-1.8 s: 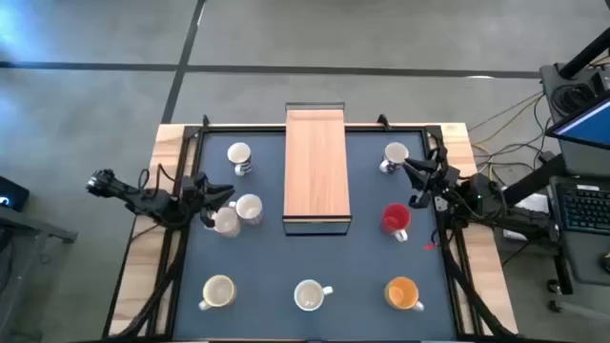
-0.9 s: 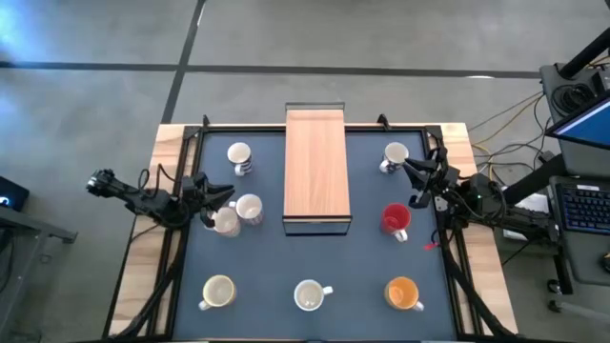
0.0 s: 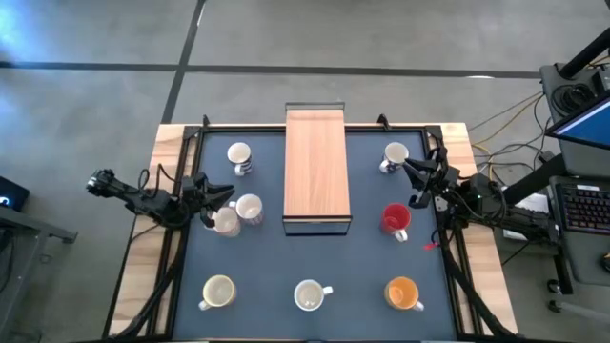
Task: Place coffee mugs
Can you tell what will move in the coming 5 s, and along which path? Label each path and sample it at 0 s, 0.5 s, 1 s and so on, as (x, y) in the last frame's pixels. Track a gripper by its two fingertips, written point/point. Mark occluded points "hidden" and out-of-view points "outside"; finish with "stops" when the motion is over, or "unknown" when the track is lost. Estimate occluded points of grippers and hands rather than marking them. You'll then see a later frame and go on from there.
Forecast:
robot's right gripper: (398, 165)/(399, 161) (398, 165)/(400, 161) (398, 164)/(399, 161) (400, 163)/(399, 161) (398, 164)/(397, 163) (391, 160)/(393, 158) (389, 169)/(396, 165) (385, 162)/(394, 158) (377, 156)/(386, 153) (378, 158)/(383, 156) (379, 156)/(379, 156)

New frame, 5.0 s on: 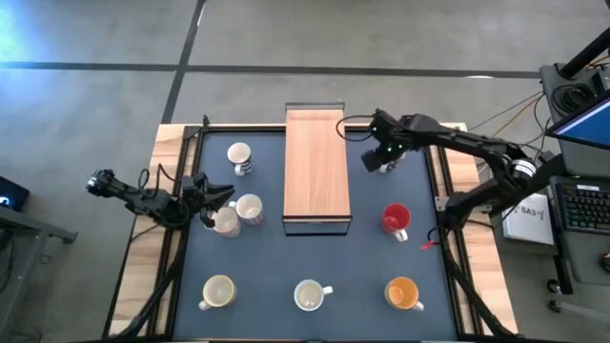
blue and white patterned mug: (392, 155) (370, 139) (349, 128) (339, 128) (334, 124) (334, 121) (335, 119) stops
robot's right gripper: (379, 156)/(379, 156) (364, 133)/(364, 133) (347, 134)/(347, 134) (336, 135)/(336, 135) (329, 128)/(330, 124) (333, 126)/(337, 121) (331, 127)/(335, 122) (331, 126)/(333, 122) (328, 117)/(330, 114) (321, 115)/(323, 112) (332, 116)/(335, 114)

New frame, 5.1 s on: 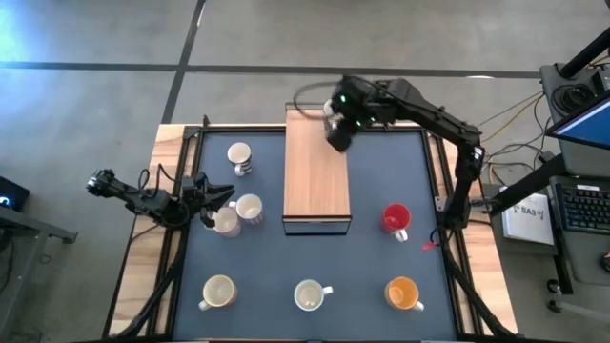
red mug: (396, 220) (396, 220) (396, 221) (396, 222) (396, 223) (380, 204) (359, 178) (345, 160) (341, 156) stops
robot's right gripper: (340, 127)/(342, 125) (357, 192)/(360, 187) (384, 224)/(390, 216) (385, 231)/(391, 224) (388, 232)/(388, 232) (379, 207)/(379, 207) (362, 186)/(362, 186) (347, 170)/(347, 170) (340, 166)/(340, 166) (339, 164)/(339, 164) (337, 164)/(338, 159)

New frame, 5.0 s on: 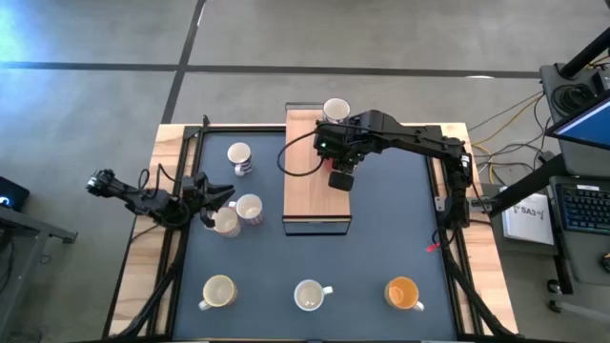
robot's right gripper: (337, 164)/(338, 159) (329, 168)/(330, 165) (328, 166)/(330, 162) (329, 160)/(330, 157) (339, 185)/(340, 182) (356, 256)/(358, 250) (384, 295)/(387, 290) (389, 306)/(393, 302) (387, 305)/(391, 301) (391, 302)/(391, 302) (393, 263)/(393, 263)

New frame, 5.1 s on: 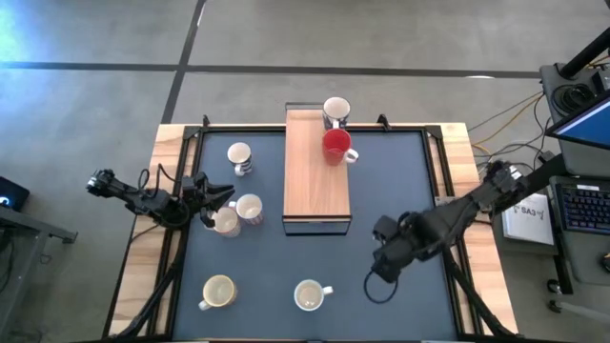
orange mug: hidden (376, 207) (359, 188) (346, 177) (341, 176) stops
robot's right gripper: (390, 254)/(390, 254) (375, 220)/(376, 220) (354, 196)/(354, 196) (344, 189)/(344, 189) (342, 191)/(342, 190) (339, 193)/(340, 188) (334, 186)/(335, 181) (330, 202)/(331, 198) (329, 197)/(330, 193) (330, 194)/(331, 191) (332, 220)/(332, 216)

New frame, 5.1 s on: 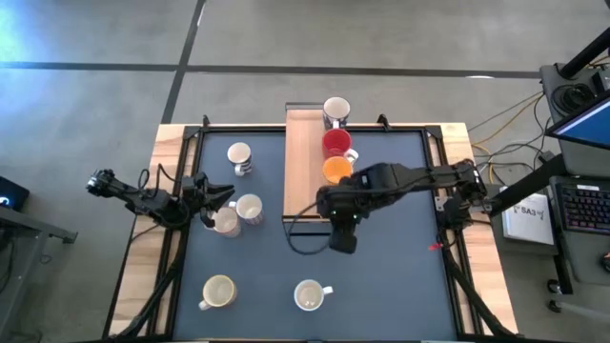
pale blue mug with white interior: (310, 294) (310, 294) (310, 294) (310, 294) (313, 293) (320, 293) (341, 279) (346, 241) (345, 212) (343, 201) (343, 197)
robot's right gripper: (333, 226)/(333, 222) (331, 254)/(333, 247) (319, 274)/(323, 267) (314, 284)/(318, 278) (315, 284)/(317, 280) (318, 285)/(318, 285) (344, 269)/(344, 269) (353, 230)/(353, 230) (355, 202)/(356, 202) (352, 190)/(353, 190) (353, 187)/(354, 187)

